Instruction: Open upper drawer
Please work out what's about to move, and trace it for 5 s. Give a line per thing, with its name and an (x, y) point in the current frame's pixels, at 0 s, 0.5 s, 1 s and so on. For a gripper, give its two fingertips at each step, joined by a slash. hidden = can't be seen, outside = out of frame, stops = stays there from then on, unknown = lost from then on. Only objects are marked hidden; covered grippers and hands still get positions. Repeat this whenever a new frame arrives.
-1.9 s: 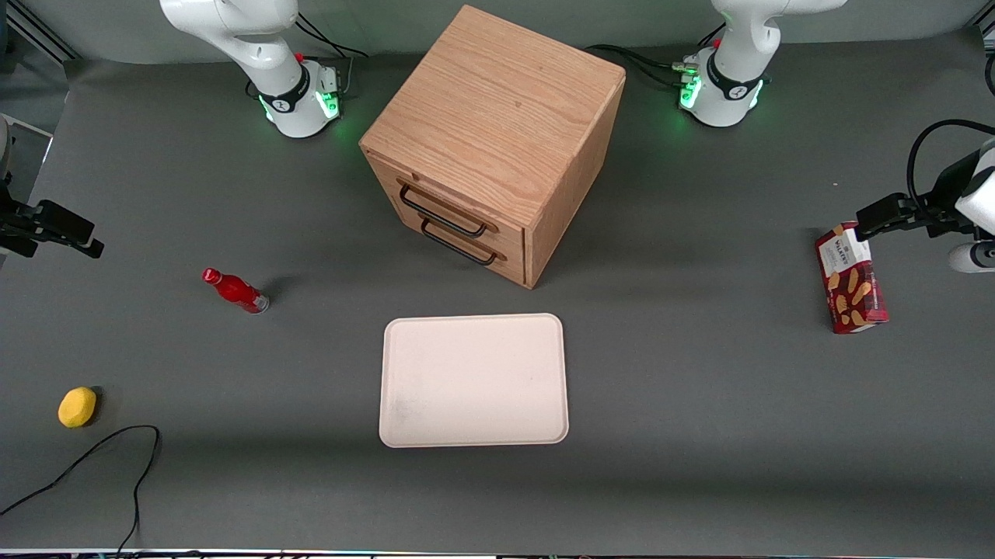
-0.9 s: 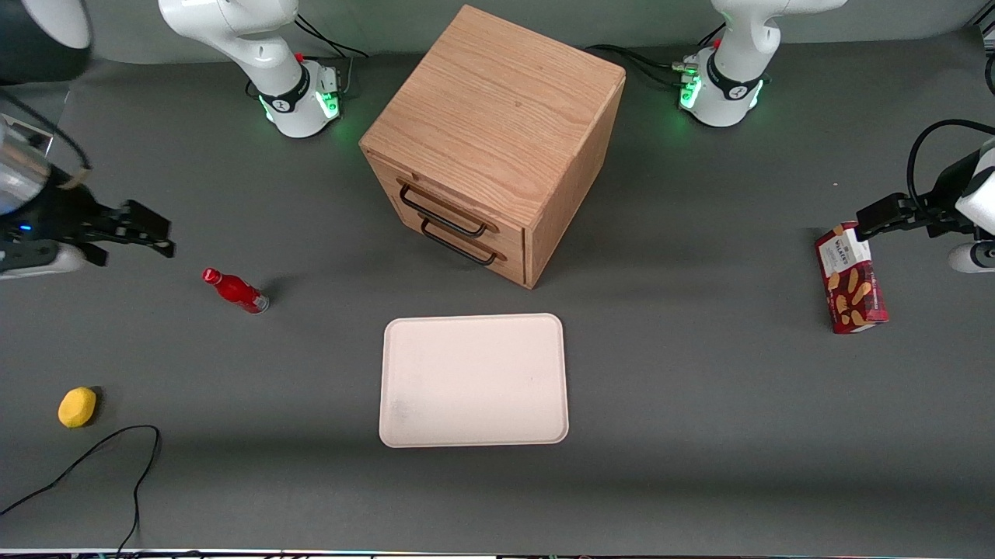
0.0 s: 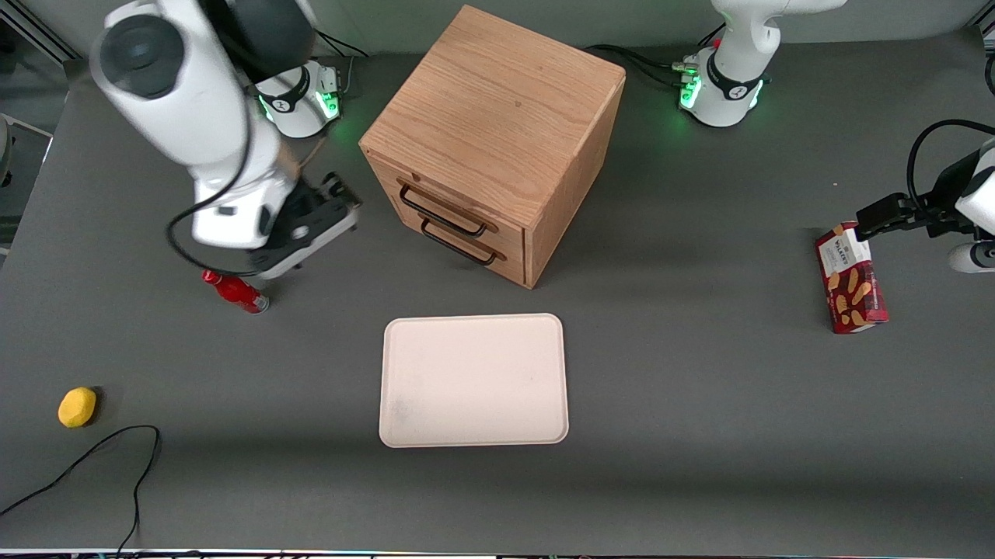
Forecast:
gripper: (299, 262)/(350, 227) (351, 244)/(392, 203) (387, 243)/(422, 199) (392, 246)/(423, 202) (406, 237)/(432, 190) (413, 245)/(438, 200) (416, 248)/(440, 204) (414, 252)/(439, 209) (413, 257)/(438, 215) (413, 261)/(437, 220) (411, 265)/(435, 224)

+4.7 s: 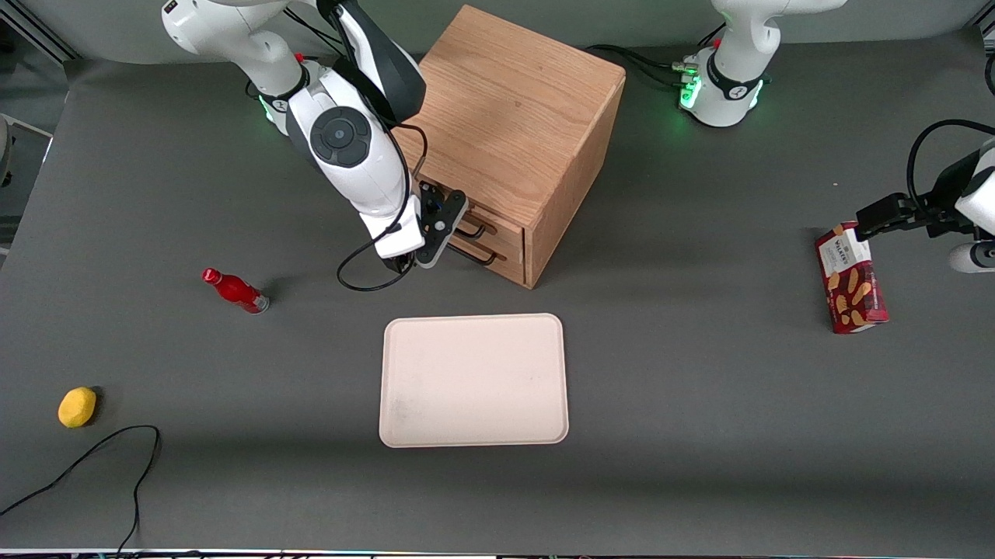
wooden upper drawer with black handle: (480, 155) (473, 168) (465, 180) (456, 193) (447, 207) (437, 222) (430, 233) (425, 240) (421, 246) (417, 253) (414, 258)
gripper: (411, 262)/(435, 221) (408, 269)/(434, 227) (400, 285)/(425, 243) (387, 305)/(415, 262) (376, 322)/(404, 279) (363, 339)/(390, 295) (348, 347)/(377, 304) (343, 357)/(373, 313) (335, 370)/(365, 326) (328, 376)/(358, 331) (324, 379)/(354, 334)

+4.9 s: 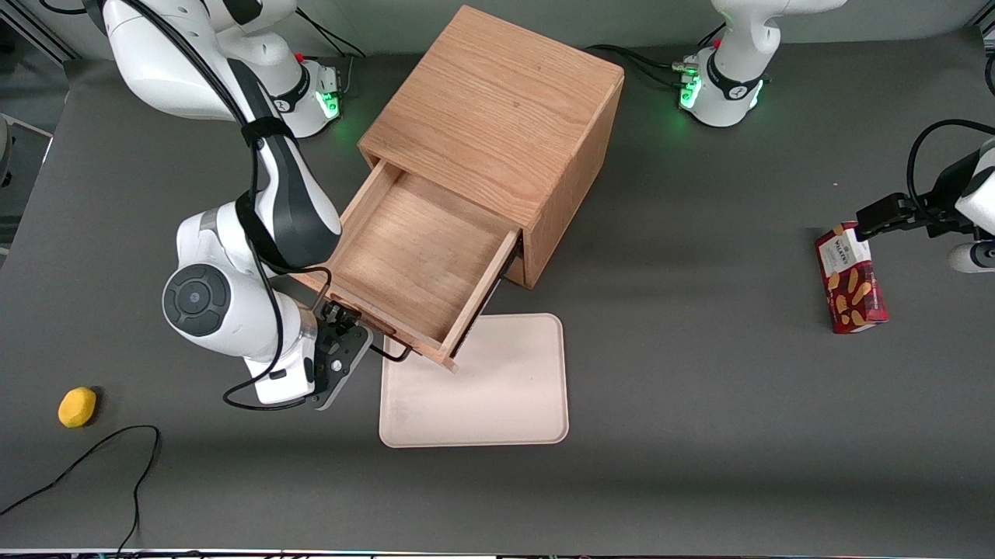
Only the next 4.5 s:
gripper: (324, 379)/(354, 334) (320, 375)/(350, 330) (288, 360)/(323, 311) (217, 316)/(267, 267) (135, 256)/(203, 227) (29, 226)/(98, 210) (27, 222)/(94, 210) (36, 237)/(98, 234) (30, 259)/(92, 256) (31, 258)/(93, 256)

